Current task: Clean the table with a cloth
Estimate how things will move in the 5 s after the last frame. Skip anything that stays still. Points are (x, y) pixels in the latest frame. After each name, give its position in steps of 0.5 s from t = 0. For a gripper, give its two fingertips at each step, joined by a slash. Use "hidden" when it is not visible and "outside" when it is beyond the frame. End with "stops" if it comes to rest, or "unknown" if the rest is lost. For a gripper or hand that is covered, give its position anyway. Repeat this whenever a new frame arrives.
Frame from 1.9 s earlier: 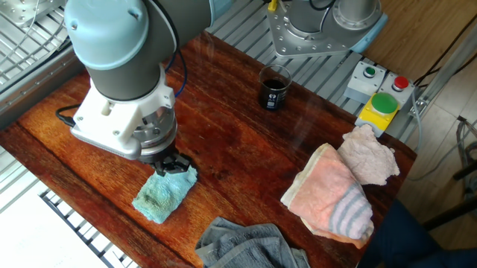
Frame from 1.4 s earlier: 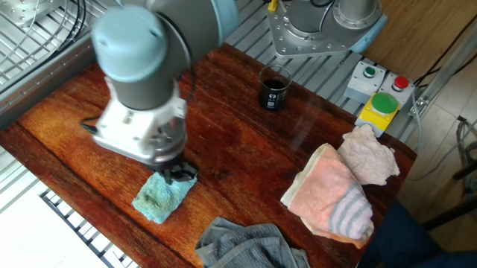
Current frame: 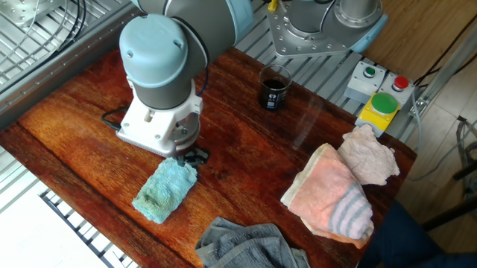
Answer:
gripper: (183, 161)/(183, 161) (183, 160)/(183, 160) (183, 160)/(182, 160) (183, 160)/(182, 159) (183, 159)/(183, 159) (183, 159)/(182, 159) (182, 157)/(182, 157) (192, 156)/(172, 149) (186, 151)/(185, 151) (191, 149)/(189, 149) (193, 149)/(189, 148)

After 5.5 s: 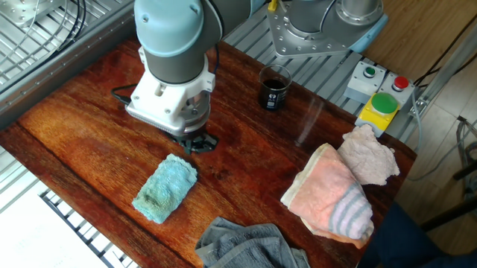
gripper: (195, 150)/(186, 146) (189, 147)/(188, 147) (187, 148)/(186, 147) (184, 140)/(183, 140) (184, 136)/(183, 136) (193, 149)/(172, 139) (197, 157)/(177, 148) (195, 157)/(181, 152) (185, 155)/(184, 154) (191, 158)/(153, 144) (175, 177)/(139, 165)

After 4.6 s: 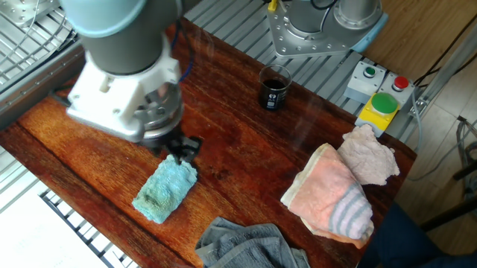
light blue cloth: (165, 189) (165, 189) (165, 189) (165, 189) (165, 189) (164, 190) (164, 190) (164, 189) (165, 188) (167, 167) (170, 134)
gripper: (190, 158)/(152, 145) (175, 177)/(139, 166) (175, 181)/(142, 173) (176, 179)/(144, 173) (175, 186)/(144, 180) (174, 194)/(145, 188) (172, 196)/(146, 190) (171, 196)/(151, 191) (162, 191)/(162, 191) (164, 183)/(164, 183) (166, 145)/(166, 145)

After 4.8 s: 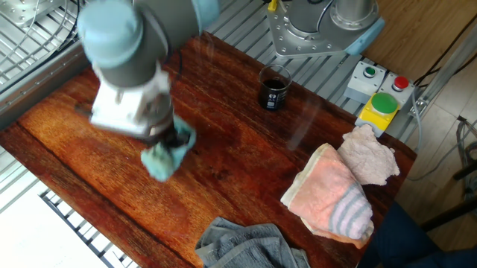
light blue cloth: (168, 147) (172, 119) (177, 109) (175, 110) (174, 110) (173, 110) (173, 110) (176, 106) (180, 106) (186, 107) (191, 107)
gripper: (166, 153)/(165, 152) (172, 114)/(172, 114) (175, 111)/(174, 111) (173, 112)/(173, 112) (172, 112)/(171, 112) (172, 112)/(172, 112) (171, 113)/(170, 113) (175, 105)/(175, 105) (180, 106)/(180, 106) (192, 110)/(191, 110) (201, 108)/(201, 108)

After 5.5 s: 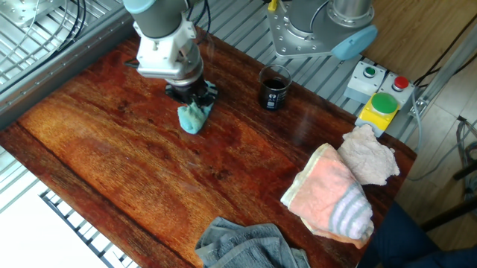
light blue cloth: (197, 107) (215, 113) (219, 115) (212, 115) (206, 115) (176, 115) (177, 111) (197, 104) (214, 102) (229, 102) (237, 104)
gripper: (210, 113)/(209, 113) (220, 116)/(219, 116) (230, 122)/(230, 122) (235, 124)/(234, 124) (208, 118)/(208, 118) (178, 114)/(177, 114) (175, 110)/(174, 110) (198, 103)/(198, 103) (218, 103)/(218, 103) (230, 103)/(229, 103) (239, 106)/(239, 106)

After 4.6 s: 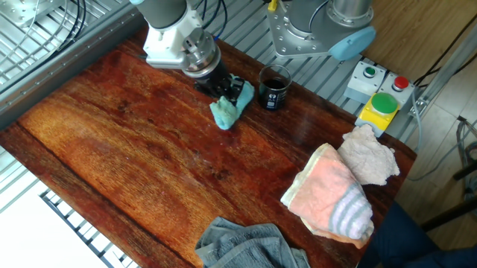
light blue cloth: (232, 102) (238, 104) (232, 106) (214, 105) (198, 108) (198, 116) (214, 128) (229, 139) (206, 137) (174, 132) (149, 127)
gripper: (234, 104)/(233, 104) (241, 107)/(240, 107) (230, 109)/(230, 109) (214, 103)/(214, 103) (199, 105)/(198, 105) (196, 118)/(196, 118) (219, 136)/(218, 136) (235, 145)/(235, 145) (212, 139)/(211, 139) (174, 129)/(173, 129) (146, 123)/(146, 123)

